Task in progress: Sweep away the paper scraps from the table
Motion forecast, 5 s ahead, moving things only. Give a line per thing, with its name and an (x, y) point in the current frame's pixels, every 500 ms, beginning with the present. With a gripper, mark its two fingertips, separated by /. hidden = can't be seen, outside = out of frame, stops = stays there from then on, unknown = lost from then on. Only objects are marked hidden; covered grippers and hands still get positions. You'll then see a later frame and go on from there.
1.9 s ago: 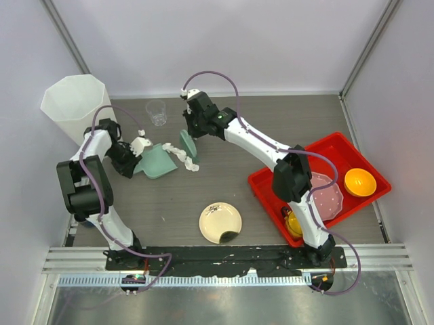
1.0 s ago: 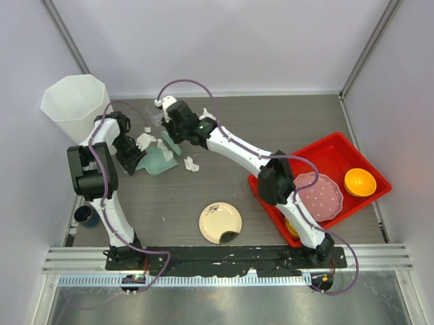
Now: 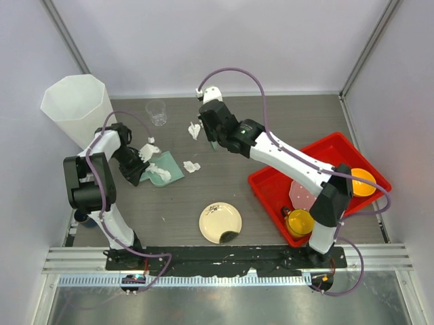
green dustpan: (160, 169) (165, 171) (170, 168) (171, 150) (141, 110) (112, 99) (80, 90) (46, 81) (40, 89) (46, 85) (47, 65)
green hand brush: (212, 136) (198, 149) (195, 150) (228, 117) (235, 128) (232, 136) (227, 143) (225, 147) (223, 150) (222, 150) (218, 143)
long white paper scrap: (159, 171) (162, 174) (164, 171) (164, 154) (136, 118) (112, 108) (86, 99) hidden hidden hidden hidden
small white paper scrap: (192, 167) (181, 171) (173, 169) (171, 148) (139, 108) (113, 99) (87, 91) hidden hidden hidden hidden
robot's left gripper: (136, 182)/(138, 185) (140, 184)/(141, 187) (148, 182)/(149, 185) (149, 170)/(152, 173) (122, 135)/(126, 137) (97, 123)/(102, 124) (71, 121)/(77, 121) (39, 119)/(46, 120) (29, 119)/(34, 122) (24, 103)/(26, 108) (22, 93)/(28, 97)
robot's right gripper: (212, 127)/(214, 126) (197, 146)/(199, 146) (197, 145)/(199, 145) (233, 108)/(235, 108) (239, 123)/(241, 123) (234, 132)/(235, 131) (229, 137)/(231, 136) (227, 139)/(229, 139) (226, 142)/(227, 141) (225, 142)/(227, 142) (221, 134)/(223, 133)

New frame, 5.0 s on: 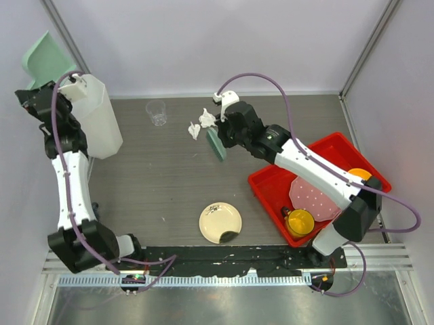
green dustpan: (47, 64) (130, 119) (142, 168) (145, 173) (161, 183) (167, 181) (171, 177) (168, 178) (149, 170) (149, 158) (161, 155)
green hand brush: (218, 143) hidden hidden hidden hidden (219, 161) (185, 159) (190, 146) (199, 120) (178, 131) (177, 124)
narrow white paper scrap: (194, 130) (194, 130) hidden hidden (197, 167) (196, 168) (181, 177) (173, 180) (154, 169) (154, 156) (161, 156)
large white paper scrap: (210, 120) hidden (212, 120) (208, 145) hidden (204, 148) (174, 147) (174, 146) (175, 148) (175, 148) (180, 152)
robot's left gripper: (22, 93)/(27, 97) (104, 146)/(109, 149) (120, 191)/(124, 193) (122, 190)/(125, 193) (133, 193)/(135, 197) (141, 188)/(142, 191) (145, 185)/(146, 188) (146, 191)/(148, 194) (124, 184)/(127, 187) (126, 170)/(129, 173) (142, 172)/(145, 174)
robot's right gripper: (221, 134)/(223, 133) (200, 110)/(201, 109) (190, 129)/(191, 128) (187, 158)/(187, 156) (204, 144)/(205, 142) (212, 150)/(213, 149) (180, 156)/(181, 155) (190, 136)/(191, 135) (197, 110)/(199, 109) (179, 126)/(180, 125) (172, 130)/(173, 129)

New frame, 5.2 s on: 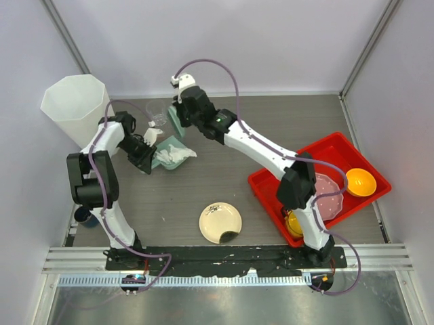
green dustpan: (166, 154) (163, 127) (139, 89) (87, 69) (56, 75) (55, 91) (49, 74) (65, 59) (134, 113) (166, 171) (169, 178)
green hand brush: (178, 121) (204, 97) (223, 99) (229, 112) (229, 120) (227, 123) (226, 123) (225, 124) (222, 127) hidden hidden
narrow white paper scrap: (163, 156) (160, 130) (137, 96) (91, 76) (70, 79) hidden hidden hidden hidden hidden hidden
large white paper scrap: (182, 153) (178, 122) (150, 80) (101, 59) (77, 70) hidden hidden hidden hidden hidden hidden
robot's left gripper: (148, 170)/(150, 172) (148, 154)/(151, 156) (136, 120)/(140, 121) (93, 105)/(99, 104) (50, 113)/(57, 114) (41, 117)/(46, 121) (29, 93)/(30, 98) (20, 72)/(25, 77) (113, 138)/(117, 142) (142, 189)/(144, 192) (145, 191)/(150, 198)
robot's right gripper: (179, 115)/(180, 114) (206, 84)/(208, 84) (230, 100)/(232, 99) (232, 113)/(234, 112) (235, 119)/(236, 118) (231, 120)/(233, 119) (230, 120)/(232, 120) (230, 121)/(232, 120) (228, 123)/(230, 122) (206, 157)/(207, 155) (194, 178)/(195, 176)

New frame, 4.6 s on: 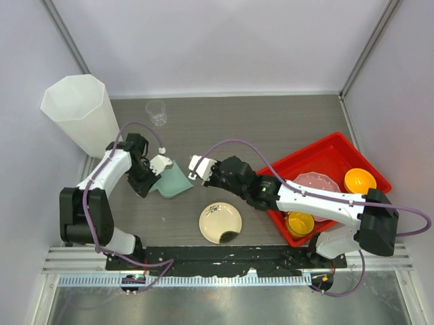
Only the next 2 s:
robot's left gripper: (143, 192)/(145, 196) (143, 186)/(152, 197) (123, 179)/(138, 187) (122, 178)/(140, 184) (122, 175)/(142, 178)
robot's right gripper: (207, 165)/(208, 164) (188, 188)/(188, 186) (180, 189)/(179, 186) (182, 202)/(180, 179) (203, 206)/(210, 181)

